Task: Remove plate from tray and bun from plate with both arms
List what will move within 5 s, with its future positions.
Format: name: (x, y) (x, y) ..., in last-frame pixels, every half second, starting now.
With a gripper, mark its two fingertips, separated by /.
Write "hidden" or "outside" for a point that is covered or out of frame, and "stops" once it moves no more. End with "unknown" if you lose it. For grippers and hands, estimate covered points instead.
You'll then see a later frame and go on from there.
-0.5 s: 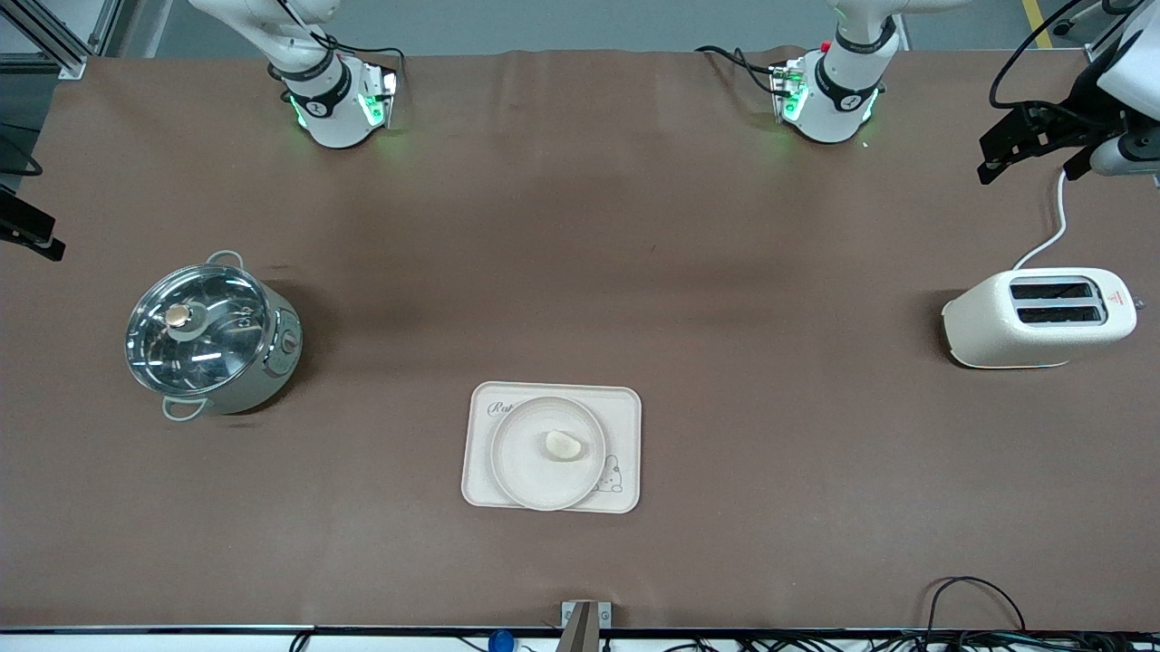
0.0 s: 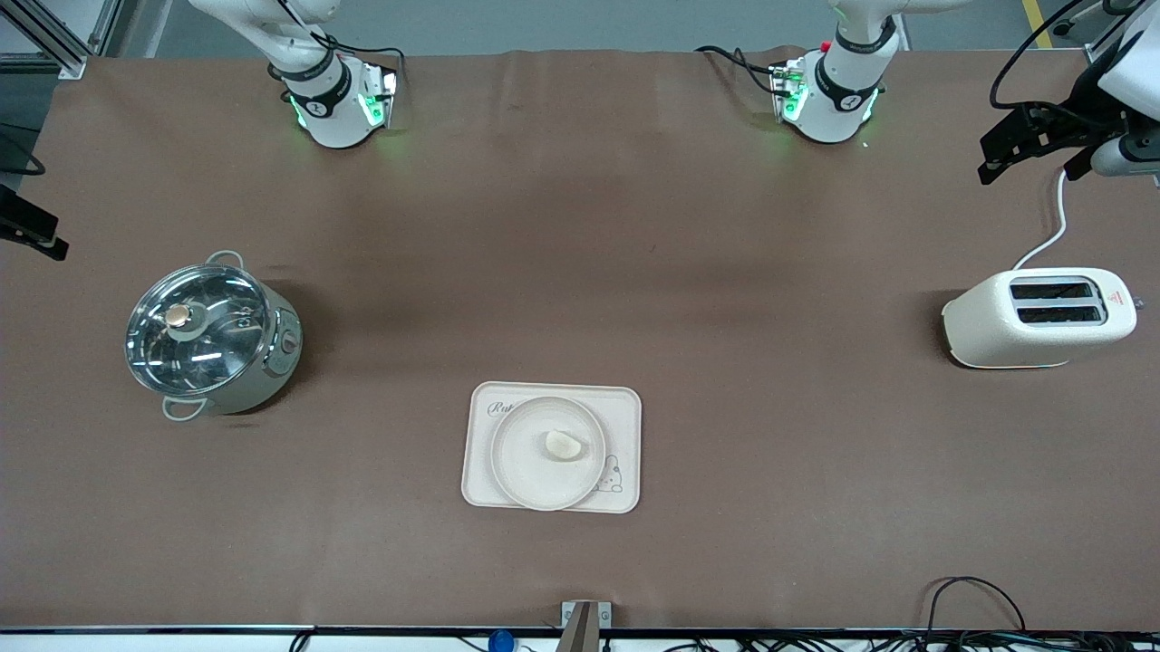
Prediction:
round cream plate: (547, 453) (547, 453) (547, 453) (547, 453) (547, 453) (552, 456) (596, 390) (592, 320) (587, 310) stops
small pale bun: (564, 444) (564, 444) (564, 444) (564, 444) (564, 444) (568, 448) (613, 382) (606, 311) hidden hidden hidden
robot's left gripper: (982, 181)/(1062, 177) (976, 197)/(1053, 193) (972, 204)/(1048, 200) (967, 211)/(1042, 208) (967, 213)/(1042, 209) (967, 214)/(1042, 210) (960, 216)/(1034, 210) (868, 246)/(937, 234) (714, 316)/(768, 296) (636, 328)/(682, 304) (588, 338)/(626, 311)
robot's right gripper: outside/(62, 252) (208, 373)/(265, 369) (401, 438)/(446, 443) (462, 441)/(501, 446) (483, 445)/(505, 448) (499, 452)/(502, 452) (546, 394)/(549, 394) (546, 315)/(549, 315) (521, 316)/(541, 313) (403, 301)/(451, 295) (134, 272)/(197, 269)

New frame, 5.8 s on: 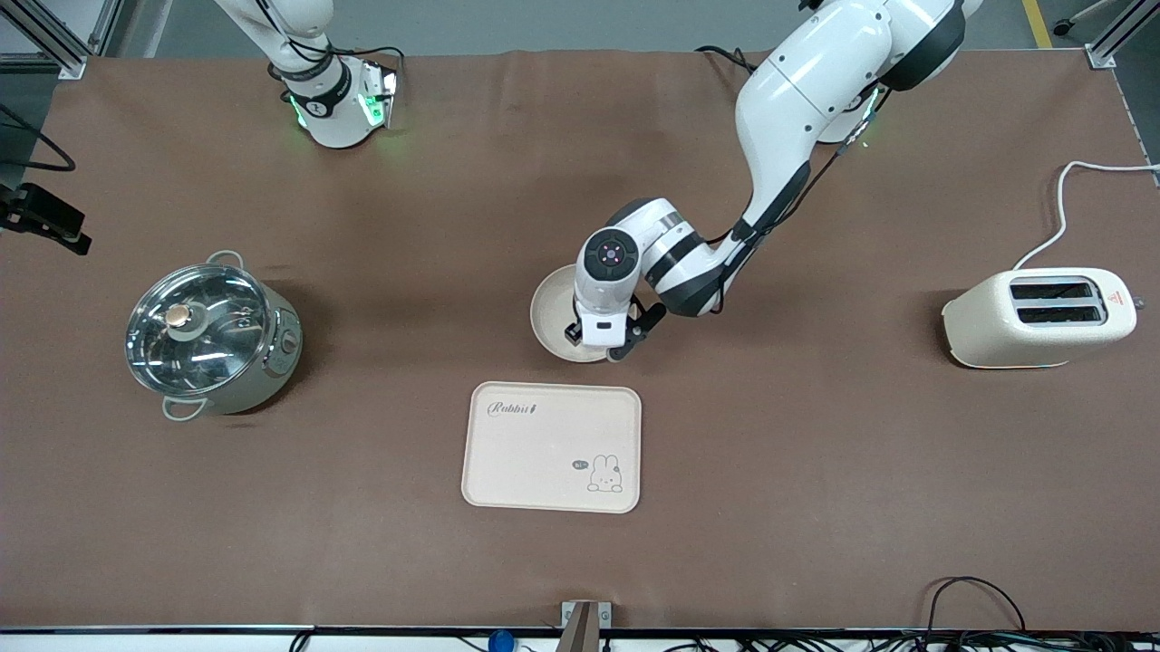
small pale bun: hidden hidden hidden hidden hidden (825, 415) (829, 420) (841, 438) stops
robot's left gripper: (580, 334)/(607, 307) (586, 315)/(601, 299) (591, 310)/(595, 307) (609, 319)/(612, 314) (737, 392)/(740, 387) (835, 426)/(838, 422) (828, 441)/(847, 417) (858, 445)/(900, 407) (923, 391)/(988, 366) (962, 285)/(1040, 279) (940, 204)/(1019, 204)

